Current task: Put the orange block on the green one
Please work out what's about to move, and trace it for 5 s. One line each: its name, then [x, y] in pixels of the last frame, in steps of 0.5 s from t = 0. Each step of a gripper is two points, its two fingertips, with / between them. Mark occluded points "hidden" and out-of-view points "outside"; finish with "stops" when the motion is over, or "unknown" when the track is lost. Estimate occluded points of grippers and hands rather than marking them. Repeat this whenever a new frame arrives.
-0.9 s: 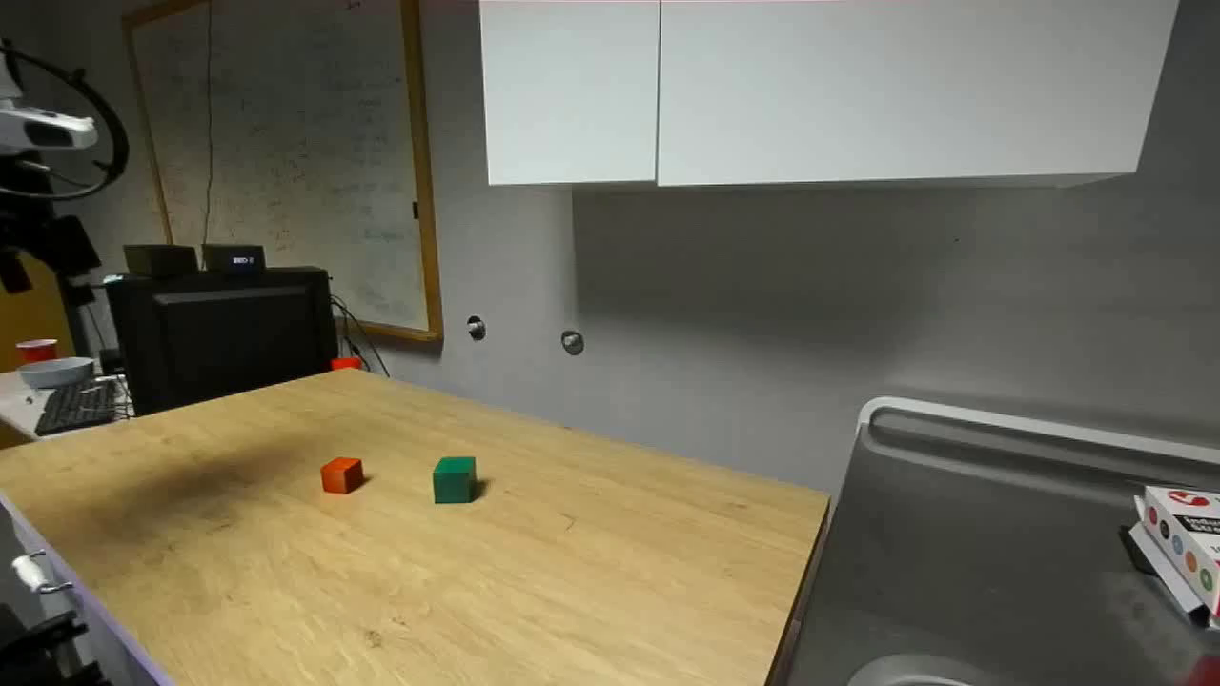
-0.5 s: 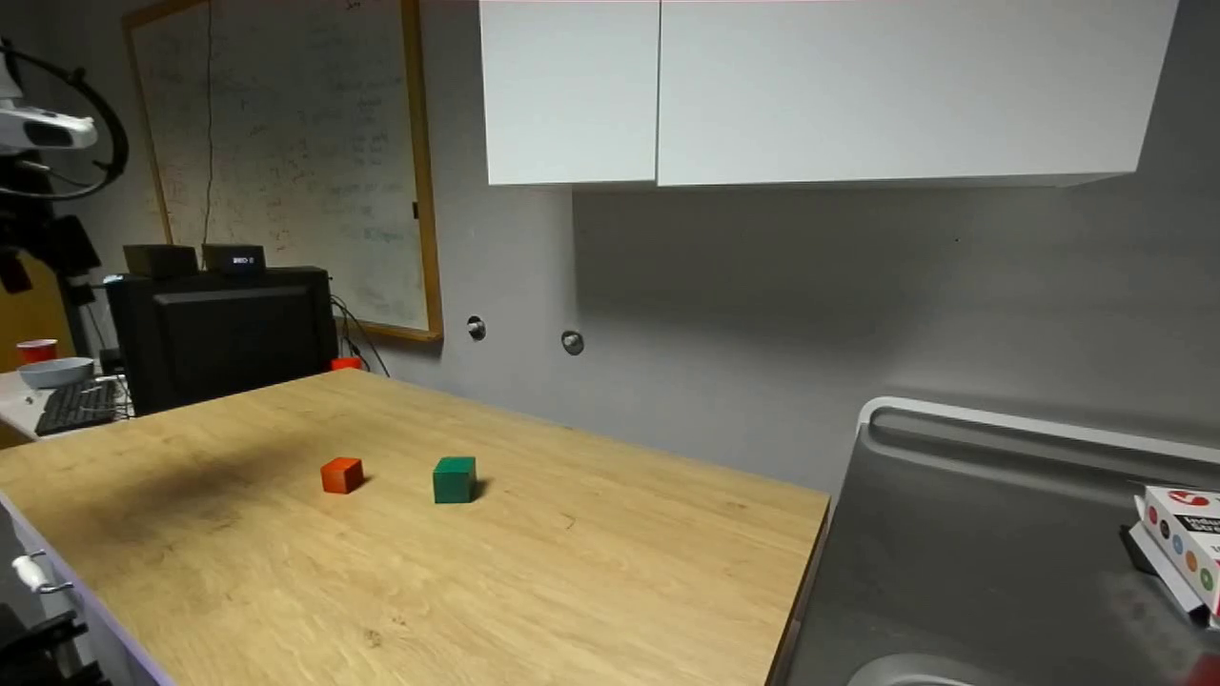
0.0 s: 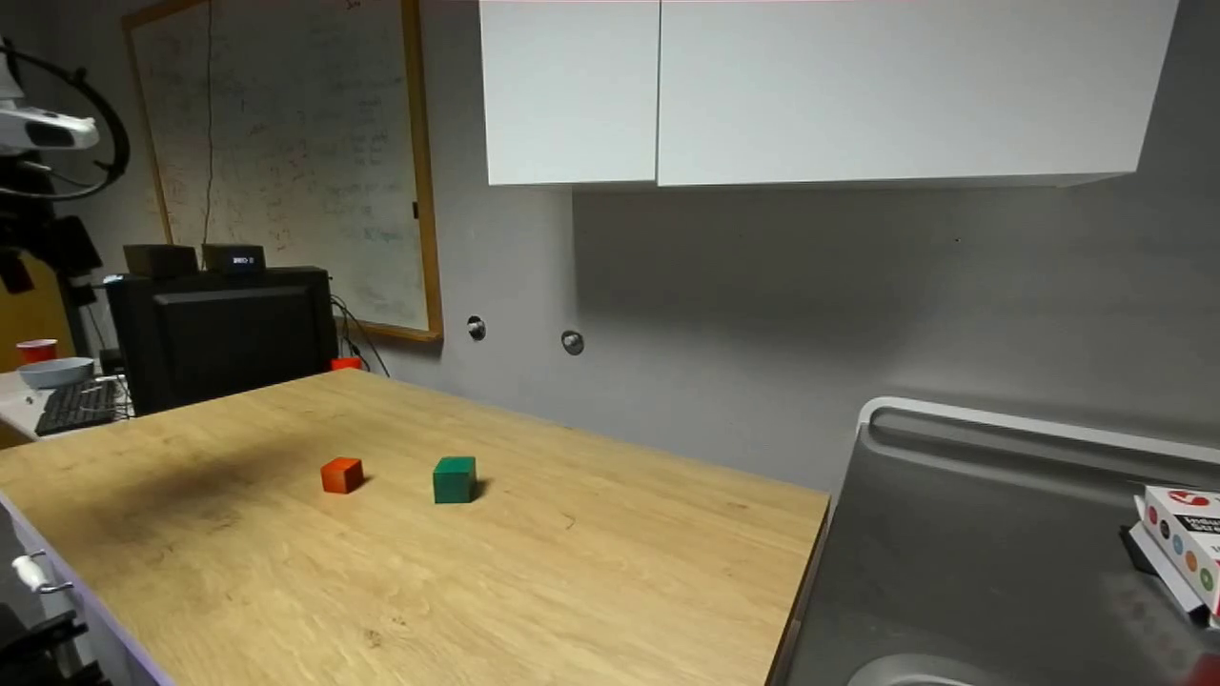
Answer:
orange block: [341, 475] [341, 475] [341, 475] [341, 475] [341, 475] [341, 475] [347, 469] [376, 446] [421, 422] [451, 427] [461, 434]
gripper: [85, 304]/[25, 293] [166, 310]/[118, 299] [262, 356]/[223, 345] [307, 410]/[273, 394] [337, 448]/[305, 430] [345, 486]/[316, 466] [355, 486]/[342, 477] [384, 460]/[371, 451] [434, 434]/[421, 425] [471, 436]/[459, 426] [475, 449]/[463, 438]

